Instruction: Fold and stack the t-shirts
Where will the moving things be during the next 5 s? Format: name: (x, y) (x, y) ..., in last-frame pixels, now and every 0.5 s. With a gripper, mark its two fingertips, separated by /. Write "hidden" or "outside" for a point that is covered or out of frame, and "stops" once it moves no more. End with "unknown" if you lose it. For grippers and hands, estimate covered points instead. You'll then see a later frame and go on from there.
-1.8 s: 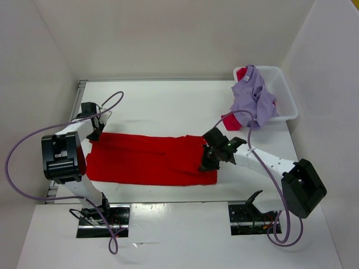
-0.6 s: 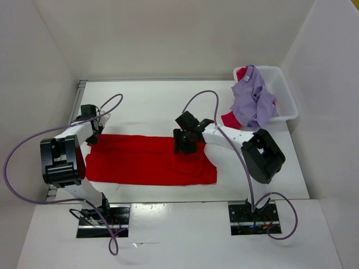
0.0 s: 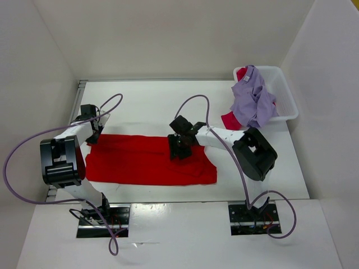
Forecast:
red t-shirt: (150, 160) (150, 160) (150, 160) (150, 160) (150, 160) (150, 160) (150, 160) (150, 160) (149, 160) (151, 158) (156, 154)
left gripper: (92, 143)/(95, 144) (92, 143)/(95, 144) (92, 143)/(95, 144) (92, 143)/(95, 144) (89, 142)/(95, 144) (85, 140)/(95, 144) (83, 138)/(95, 144) (83, 138)/(96, 144) (84, 138)/(96, 144) (86, 138)/(98, 143) (88, 136)/(100, 142)
right gripper: (172, 159)/(182, 159) (171, 164)/(175, 164) (167, 175)/(170, 175) (164, 175)/(169, 174) (179, 163)/(186, 163) (200, 148)/(210, 150) (208, 143)/(216, 144) (201, 143)/(210, 145) (198, 140)/(205, 143) (201, 137)/(206, 139) (208, 130)/(218, 134)

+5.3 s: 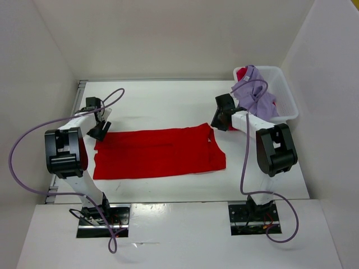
red t-shirt: (159, 152) (157, 150) (153, 147) (150, 143) (150, 143) (146, 140) (148, 133) (150, 129) (150, 129) (150, 129) (154, 133)
left gripper: (89, 135)/(102, 141) (88, 135)/(101, 139) (87, 137)/(99, 142) (86, 140)/(98, 144) (87, 140)/(100, 146) (84, 142)/(97, 147) (83, 143)/(97, 148) (85, 142)/(103, 148) (85, 142)/(106, 146) (85, 142)/(106, 146) (90, 141)/(109, 146)
right gripper: (212, 126)/(224, 131) (208, 120)/(221, 125) (200, 109)/(215, 114) (193, 101)/(209, 105) (200, 127)/(214, 132) (198, 118)/(206, 122) (188, 93)/(197, 95) (171, 118)/(186, 120) (150, 156)/(166, 157) (142, 170)/(151, 171) (155, 179)/(159, 180)

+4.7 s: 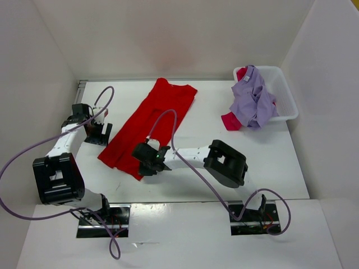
red t-shirt: (149, 129) (159, 136) (169, 144) (169, 144) (169, 144) (169, 144) (169, 144) (169, 144) (169, 144) (169, 143) (169, 130)
left gripper: (85, 142)/(106, 146) (93, 140)/(111, 146) (137, 133)/(139, 165) (123, 188)/(139, 174) (137, 196)/(148, 192) (137, 200)/(148, 199) (140, 198)/(149, 195) (145, 197)/(154, 192) (152, 193)/(157, 188) (155, 190)/(157, 187) (145, 151)/(146, 149)
right gripper: (140, 174)/(144, 175) (168, 183)/(172, 184) (190, 185)/(205, 190) (193, 182)/(210, 188) (197, 180)/(213, 187) (196, 182)/(211, 188) (193, 184)/(208, 188) (190, 188)/(203, 190) (187, 191)/(198, 192) (191, 188)/(194, 189) (187, 156)/(191, 156)

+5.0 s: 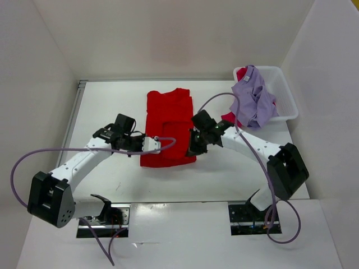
red t-shirt: (169, 129) (170, 123) (170, 122) (170, 122) (170, 122) (170, 122) (170, 122) (170, 122) (170, 123) (172, 134) (178, 155)
left gripper: (145, 151)/(146, 149) (143, 136)/(144, 134) (143, 132)/(145, 130) (143, 133)/(145, 129) (139, 132)/(147, 112) (152, 150)/(154, 127) (155, 164)/(156, 141) (156, 159)/(156, 138) (153, 153)/(153, 149) (152, 162)/(153, 158) (149, 168)/(150, 165)
right gripper: (187, 155)/(191, 155) (188, 131)/(191, 132) (187, 125)/(190, 125) (189, 120)/(199, 123) (191, 119)/(201, 120) (189, 135)/(201, 137) (191, 147)/(202, 151) (190, 147)/(201, 151) (193, 149)/(196, 150) (195, 159)/(198, 160) (195, 179)/(198, 180)

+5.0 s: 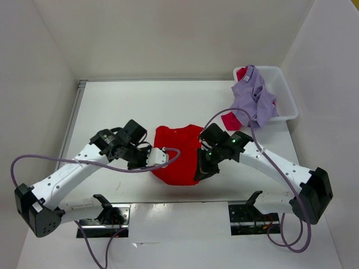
red t-shirt: (178, 155) (176, 152) (177, 145) (177, 142) (178, 141) (178, 141) (178, 141) (178, 141) (171, 136) (156, 126) (132, 111)
left gripper: (149, 168)/(150, 165) (146, 141)/(149, 139) (152, 123)/(154, 121) (154, 120)/(157, 117) (152, 123)/(165, 112) (154, 131)/(170, 118) (155, 134)/(169, 118) (155, 135)/(164, 117) (150, 137)/(154, 122) (134, 127)/(136, 119) (111, 114)/(112, 110)
right gripper: (195, 179)/(198, 180) (200, 158)/(203, 159) (201, 140)/(204, 141) (202, 131)/(206, 133) (208, 119)/(215, 122) (201, 124)/(205, 125) (201, 121)/(205, 122) (202, 113)/(208, 114) (206, 114)/(213, 116) (207, 113)/(214, 115) (205, 110)/(212, 112)

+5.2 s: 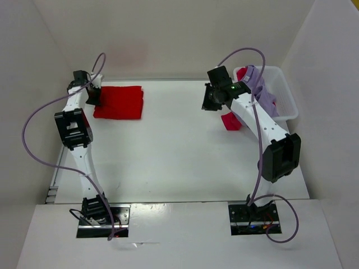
red t-shirt: (118, 103) (100, 95) stops
lavender t-shirt: (253, 99) (253, 99) (253, 99) (254, 98) (255, 98) (265, 86) (200, 106) (169, 129) (167, 135) stops
left gripper: (98, 106)/(99, 103) (81, 98)/(82, 94) (79, 98)/(85, 95) (84, 85)/(94, 82) (89, 72)/(104, 69) (100, 85)/(117, 81) (96, 97)/(113, 93) (94, 104)/(111, 101) (92, 107)/(109, 105) (87, 109)/(104, 108) (83, 111)/(99, 110)
right gripper: (203, 109)/(209, 110) (201, 107)/(209, 109) (205, 103)/(225, 107) (231, 95)/(244, 98) (258, 87)/(264, 90) (265, 61)/(269, 63) (218, 75)/(229, 76) (180, 115)/(194, 113) (162, 133)/(173, 132) (150, 138)/(158, 137) (138, 142)/(142, 143)

